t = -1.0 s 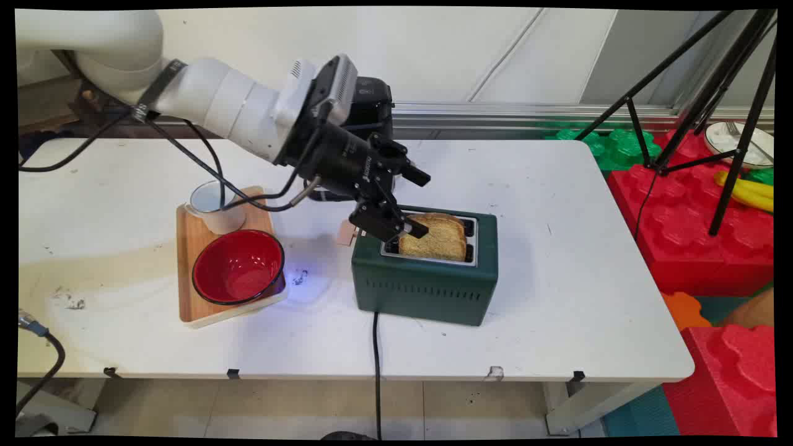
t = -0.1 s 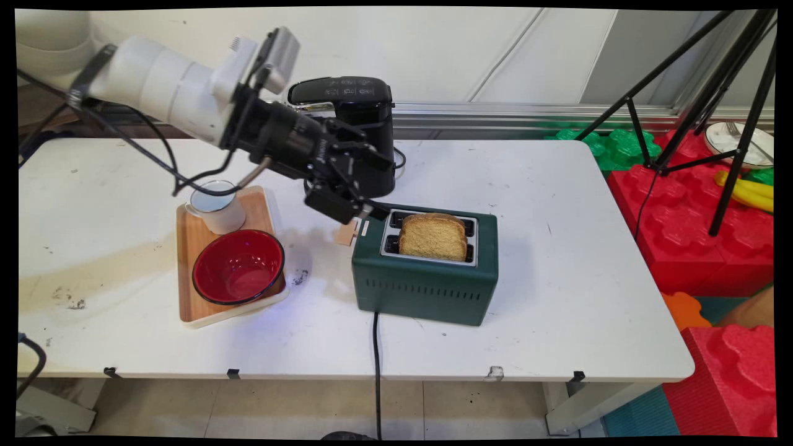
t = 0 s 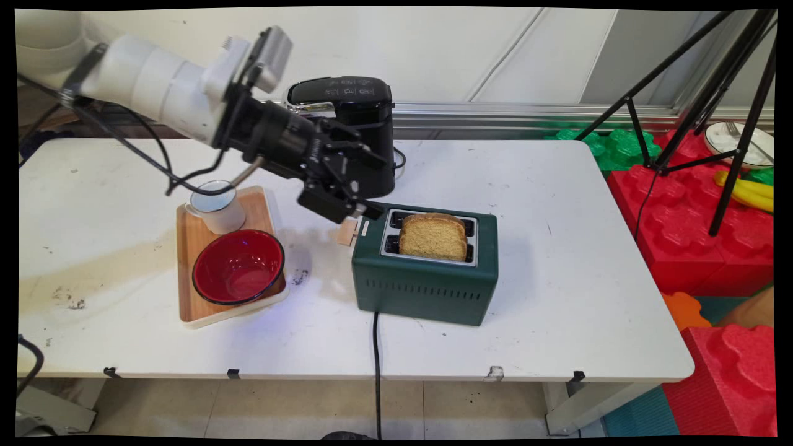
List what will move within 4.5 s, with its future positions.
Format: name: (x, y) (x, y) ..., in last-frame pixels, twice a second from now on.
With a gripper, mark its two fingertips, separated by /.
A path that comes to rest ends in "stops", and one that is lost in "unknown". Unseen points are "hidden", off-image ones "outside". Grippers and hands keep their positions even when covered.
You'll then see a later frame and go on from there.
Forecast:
slice of bread: (432, 239) (433, 239) (434, 239) (436, 240) (436, 241) (436, 241) (436, 242) (437, 248) (437, 253) (437, 256)
beige toaster lever: (347, 233) (347, 233) (347, 233) (347, 233) (347, 234) (346, 234) (346, 235) (347, 242) (347, 248) (347, 253)
black robot gripper: (378, 213)/(384, 164) (346, 215)/(353, 166) (328, 221)/(336, 173) (336, 218)/(342, 186) (340, 222)/(346, 199) (345, 226)/(349, 212) (349, 231)/(353, 225) (349, 239)/(353, 234) (348, 245)/(351, 240) (346, 250)/(349, 245)

